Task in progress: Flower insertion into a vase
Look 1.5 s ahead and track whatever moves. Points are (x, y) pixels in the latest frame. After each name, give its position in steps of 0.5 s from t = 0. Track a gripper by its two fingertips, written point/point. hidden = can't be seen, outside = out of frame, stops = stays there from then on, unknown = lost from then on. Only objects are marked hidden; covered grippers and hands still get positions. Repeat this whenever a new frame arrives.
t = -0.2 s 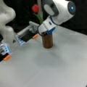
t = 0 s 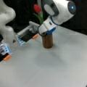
red tulip with green stem: (42, 21) (37, 24) (36, 24) (36, 24)
gripper: (44, 27)/(45, 27) (42, 31)/(47, 27) (42, 33)/(50, 28) (42, 35)/(50, 30)

